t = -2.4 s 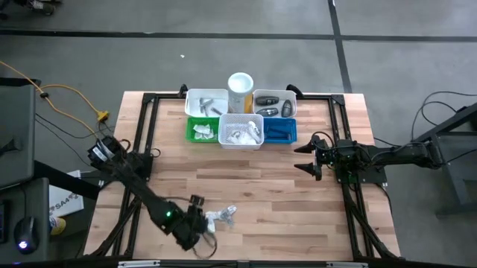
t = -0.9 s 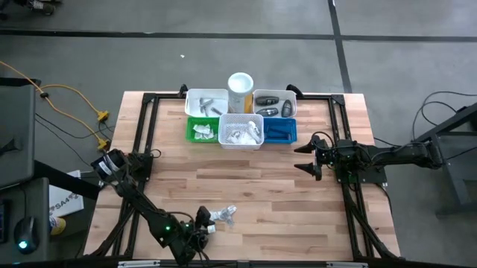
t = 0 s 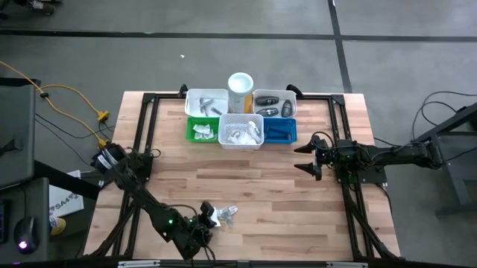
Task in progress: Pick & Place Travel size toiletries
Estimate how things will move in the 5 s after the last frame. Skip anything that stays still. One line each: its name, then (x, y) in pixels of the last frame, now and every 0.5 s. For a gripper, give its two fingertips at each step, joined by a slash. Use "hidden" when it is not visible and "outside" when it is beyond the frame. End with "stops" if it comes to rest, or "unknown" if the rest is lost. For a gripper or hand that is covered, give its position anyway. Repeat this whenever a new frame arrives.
white mini tube: (214, 217) (214, 164) hidden (209, 133) stops
robot's left gripper: (216, 224)/(216, 224) (220, 165)/(220, 165) (213, 130)/(213, 130) (210, 130)/(212, 135) (211, 170)/(211, 175) (225, 207)/(225, 214) (226, 209)/(226, 215) stops

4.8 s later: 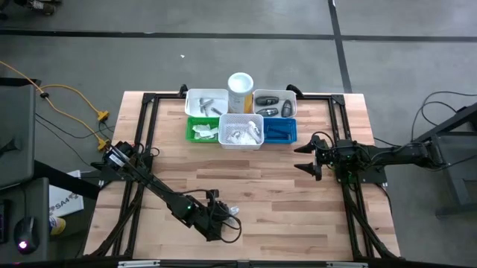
gray mini tube: (229, 218) (228, 218) (226, 209) hidden hidden hidden hidden hidden hidden (206, 132) (206, 132)
robot's left gripper: (227, 211)/(228, 217) (228, 212)/(228, 212) (230, 212)/(230, 212) (218, 179)/(218, 179) (201, 137)/(201, 137) (202, 127)/(202, 127) (202, 123)/(207, 129) (205, 124)/(210, 131) (207, 126)/(212, 133) (210, 136)/(213, 143) (213, 159)/(215, 167)

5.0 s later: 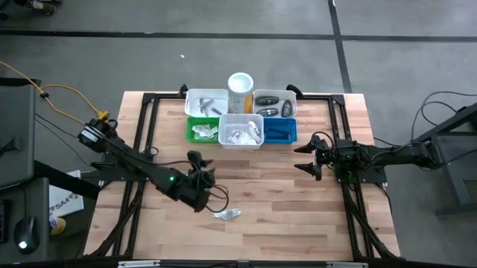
robot's left gripper: (213, 159)/(215, 167) (227, 197)/(226, 206) (233, 209)/(231, 220) (234, 209)/(232, 224) (234, 207)/(232, 220) (233, 212)/(233, 214) (234, 219)/(233, 219) (225, 216)/(221, 223) (223, 211)/(219, 216) stops

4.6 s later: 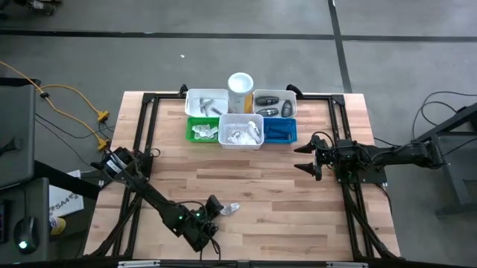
pale tube with white cap: (230, 208) (230, 208) (232, 208) (234, 205) (236, 203) hidden hidden hidden hidden hidden (212, 130)
robot's left gripper: (223, 208)/(220, 213) (223, 209)/(219, 214) (226, 208)/(222, 213) (224, 211)/(224, 212) (228, 212)/(228, 213) (228, 177)/(228, 177) (205, 141)/(205, 141) (198, 135)/(198, 135) (200, 130)/(203, 134) (205, 144)/(208, 151) (219, 200)/(214, 206)

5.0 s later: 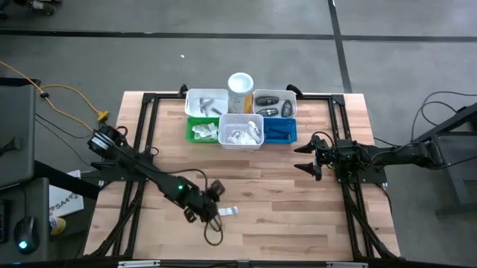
robot's left gripper: (219, 200)/(214, 206) (237, 205)/(229, 209) (241, 205)/(232, 212) (241, 203)/(233, 211) (238, 207)/(230, 216) (237, 208)/(230, 217) (237, 209)/(232, 219) (235, 210)/(232, 216) (233, 212)/(232, 213) (233, 214)/(233, 214) (230, 209)/(230, 209)

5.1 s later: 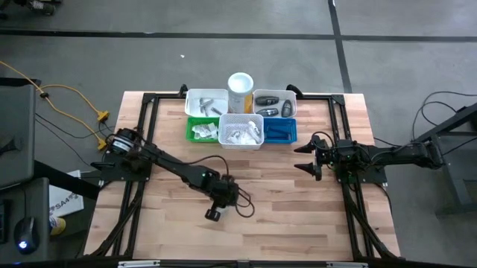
white printed mini tube: (221, 210) hidden hidden hidden hidden (205, 129) stops
robot's left gripper: (229, 206)/(229, 206) (219, 184)/(219, 184) (204, 145)/(204, 145) (202, 123)/(202, 123) (205, 121)/(207, 127) (204, 134)/(207, 142) (199, 149)/(200, 158) (196, 159)/(196, 168) (192, 153)/(192, 163) stops

